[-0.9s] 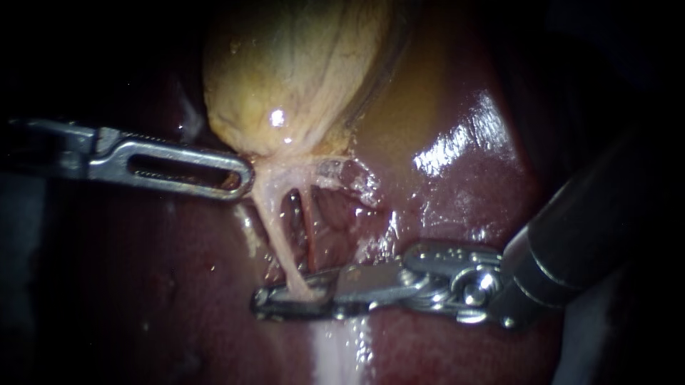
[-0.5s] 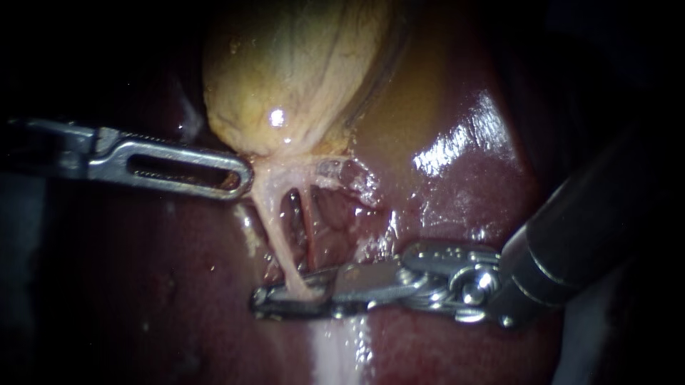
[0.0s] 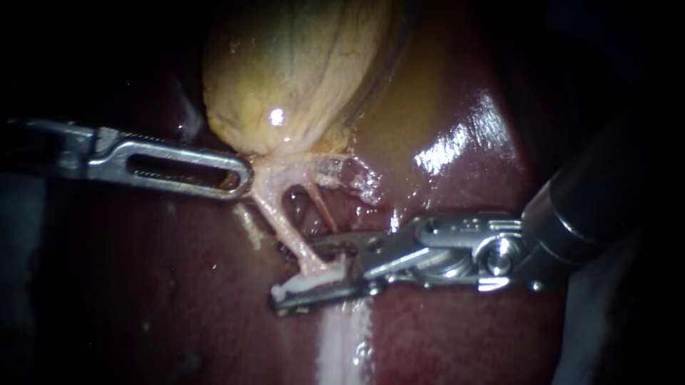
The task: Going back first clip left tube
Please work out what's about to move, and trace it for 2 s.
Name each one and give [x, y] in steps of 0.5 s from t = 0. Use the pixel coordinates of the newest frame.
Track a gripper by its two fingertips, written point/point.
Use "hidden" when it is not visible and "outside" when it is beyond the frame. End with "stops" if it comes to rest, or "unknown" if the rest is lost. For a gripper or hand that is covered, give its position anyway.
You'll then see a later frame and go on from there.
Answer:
right gripper: [280, 247]/[274, 308] [310, 257]/[293, 322] [330, 241]/[323, 305] [358, 220]/[359, 286] [398, 193]/[404, 265]

